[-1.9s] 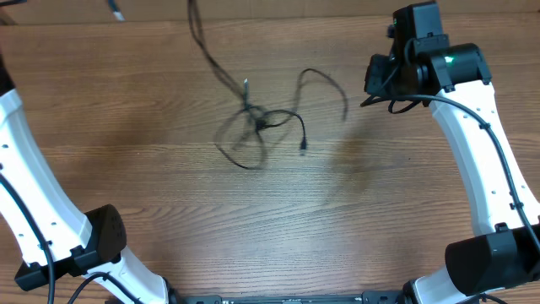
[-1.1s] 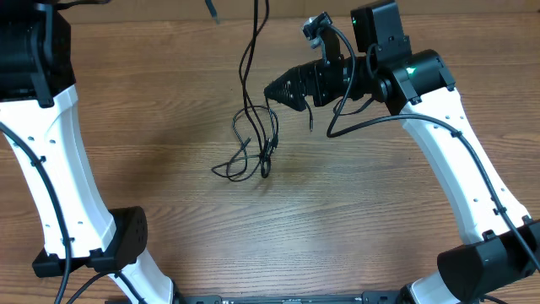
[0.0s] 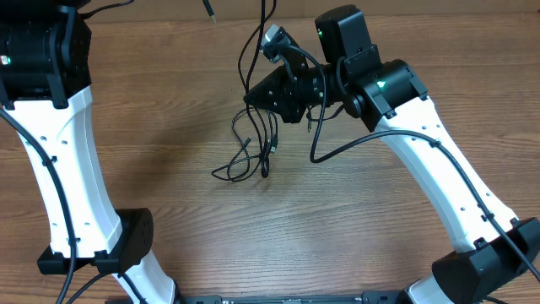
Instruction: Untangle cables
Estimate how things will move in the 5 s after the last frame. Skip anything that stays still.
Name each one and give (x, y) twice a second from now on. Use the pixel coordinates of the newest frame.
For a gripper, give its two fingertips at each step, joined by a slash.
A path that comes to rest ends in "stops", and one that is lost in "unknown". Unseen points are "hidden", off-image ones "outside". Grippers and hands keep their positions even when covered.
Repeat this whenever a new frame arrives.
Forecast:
thin black USB cable: (257, 127) (257, 125) (254, 124) (255, 124) (258, 123) (278, 117) (323, 118) (328, 122) (326, 125) (323, 123) (320, 122)
thick black cable: (251, 103) (245, 103) (243, 103) (247, 103) (251, 103) (288, 94) (330, 103) (322, 117) (323, 121) (326, 129) (325, 131)
robot's left gripper: outside outside outside outside outside outside (184, 8)/outside (227, 24)/(264, 9) (236, 25)/(273, 13) stops
robot's right gripper: (249, 98)/(249, 98) (259, 61)/(259, 61) (265, 64)/(282, 52) (241, 78)/(260, 63) (252, 57)/(252, 57) outside outside outside outside (305, 12)/(305, 12) (302, 32)/(302, 32)

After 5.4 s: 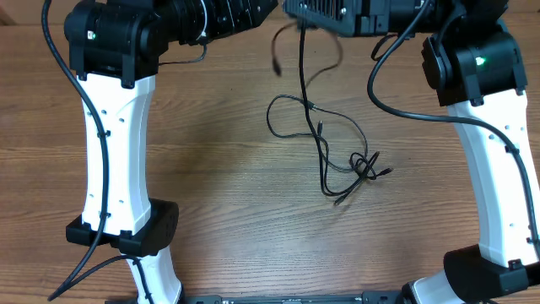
robot's left gripper: (239, 17)/(273, 0) (255, 18)/(292, 5) (265, 16)/(302, 16) outside (282, 3)/outside outside (290, 3)/(322, 4) (291, 0)/(325, 5) outside outside (295, 14)/(313, 13)
robot's right gripper: (291, 8)/(291, 8) (285, 7)/(285, 7) (284, 7)/(284, 7) (279, 23)/(279, 23) (285, 10)/(285, 10) outside outside outside (287, 8)/(287, 8) (290, 5)/(290, 5) (292, 7)/(292, 7)

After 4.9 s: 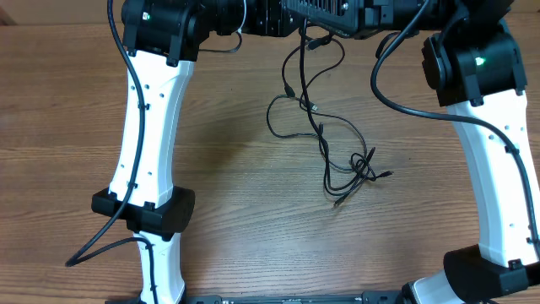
robot's left gripper: (293, 10)/(314, 10) (305, 31)/(320, 30) (313, 45)/(325, 43) (317, 62)/(331, 61) (328, 62)/(341, 63) (335, 80)/(347, 77) (324, 67)/(335, 66) (320, 50)/(331, 52) (305, 21)/(329, 18) (303, 12)/(326, 9) outside
robot's right gripper: (292, 7)/(292, 7) (292, 7)/(292, 7) (292, 6)/(292, 6) (293, 1)/(293, 1) (292, 3)/(292, 3) (291, 3)/(291, 3) outside outside outside stops

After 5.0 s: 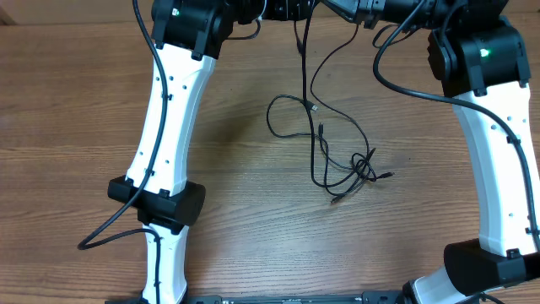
thin black USB cable: (325, 119) (327, 119) (328, 118) (326, 118) (320, 122) (320, 124) stops
thick black cable: (321, 128) (323, 128) (326, 128) stops
robot's left gripper: outside outside/(363, 3) outside outside outside (294, 9)/(319, 6) (309, 44)/(326, 42) (316, 53)/(330, 58) (319, 58)/(327, 74) (322, 55)/(327, 76) (323, 61)/(323, 61)
robot's right gripper: outside outside outside outside (306, 7)/(306, 7) (307, 13)/(307, 13) stops

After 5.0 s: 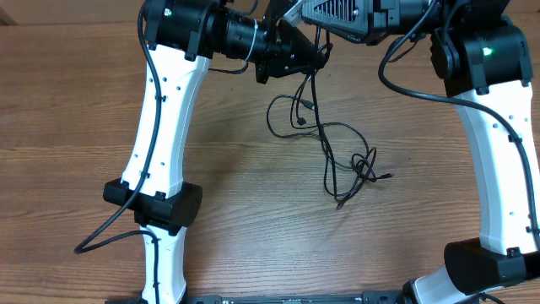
thin black USB cable: (318, 127) (315, 125) (311, 123) (308, 121) (305, 120) (308, 123) stops
thick black cable: (327, 133) (343, 129) (359, 126) (375, 122) (359, 111) (359, 111) (357, 112) (355, 112) stops
robot's left gripper: (323, 61)/(323, 61) (289, 56)/(289, 56) (288, 52)/(288, 53) (288, 21)/(288, 21) (293, 10)/(293, 10) (313, 16)/(313, 16) (310, 13)/(310, 13) (309, 12)/(309, 12) (311, 18)/(311, 18) (313, 21)/(313, 21) (314, 22)/(314, 22)
robot's right gripper: (306, 16)/(306, 16) (325, 1)/(325, 1) (372, 1)/(372, 1) (402, 13)/(415, 21) (345, 26)/(363, 33) (326, 34)/(337, 39) (305, 50)/(317, 55) (303, 49)/(318, 53) (310, 38)/(327, 42) (319, 30)/(338, 33) (334, 19)/(360, 23)

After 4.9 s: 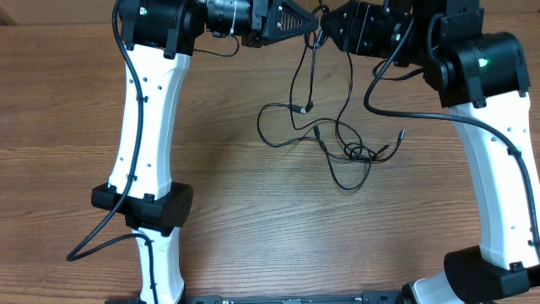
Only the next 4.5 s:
thin black USB cable: (310, 125) (314, 129) (314, 129) (314, 129) (314, 129) (315, 128) (300, 119) (279, 128) (290, 129) (304, 136)
thick black cable: (352, 113) (346, 103) (348, 101) (348, 101) (348, 101) (349, 97) (339, 79) (308, 89) (313, 90) (306, 85)
robot's left gripper: (314, 22)/(314, 22) (316, 26)/(316, 26) (258, 65)/(268, 62) (262, 101)/(295, 99) (283, 116)/(305, 117) (302, 118)/(302, 118) (313, 10)/(313, 10) (303, 14)/(303, 14) (333, 2)/(333, 2) outside
robot's right gripper: (329, 23)/(352, 27) (351, 11)/(384, 19) (353, 36)/(399, 49) (360, 50)/(401, 68) (383, 58)/(423, 79) (383, 59)/(422, 81) (377, 60)/(416, 81) (347, 59)/(378, 73) (352, 66)/(387, 74) (373, 75)/(406, 81)

